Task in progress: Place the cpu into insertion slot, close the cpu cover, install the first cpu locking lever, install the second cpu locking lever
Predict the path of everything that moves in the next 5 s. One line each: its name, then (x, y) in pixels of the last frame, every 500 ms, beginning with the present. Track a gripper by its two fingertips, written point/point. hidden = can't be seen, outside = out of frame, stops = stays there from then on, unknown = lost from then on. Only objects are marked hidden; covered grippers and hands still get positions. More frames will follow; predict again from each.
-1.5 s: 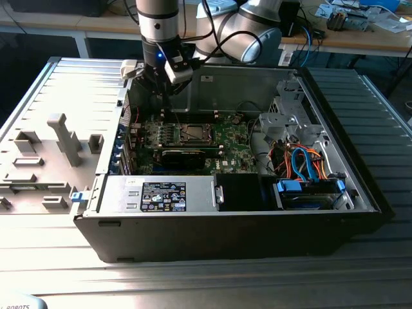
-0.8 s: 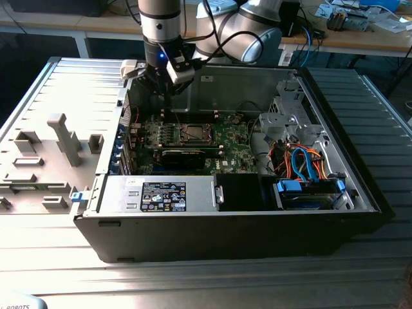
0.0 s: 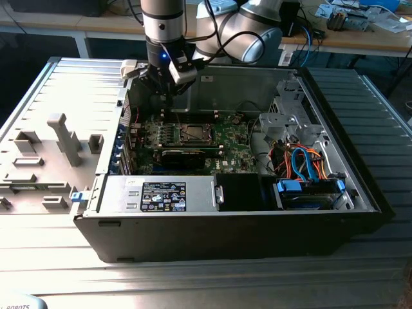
metal CPU locking lever: (178, 115) (178, 115) (179, 115) (179, 115) (179, 115) (180, 115) (180, 115) (182, 115) (186, 115) (192, 117) (192, 117)
gripper: (170, 107)/(169, 107) (171, 107)/(171, 107) (173, 107)/(172, 107) (174, 107)/(174, 107) (175, 107)/(175, 107) (176, 107)/(176, 107) (176, 107)/(176, 107) (178, 107)/(177, 107) stops

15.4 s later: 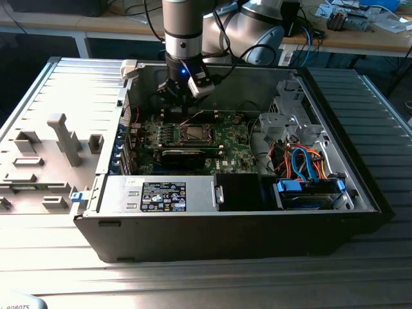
gripper: (185, 117)/(185, 117) (186, 118)/(185, 118) (187, 119)/(186, 119) (190, 121)/(190, 121) (192, 122)/(192, 122) (195, 122)/(194, 122) (197, 123)/(197, 123) (199, 124)/(199, 124) stops

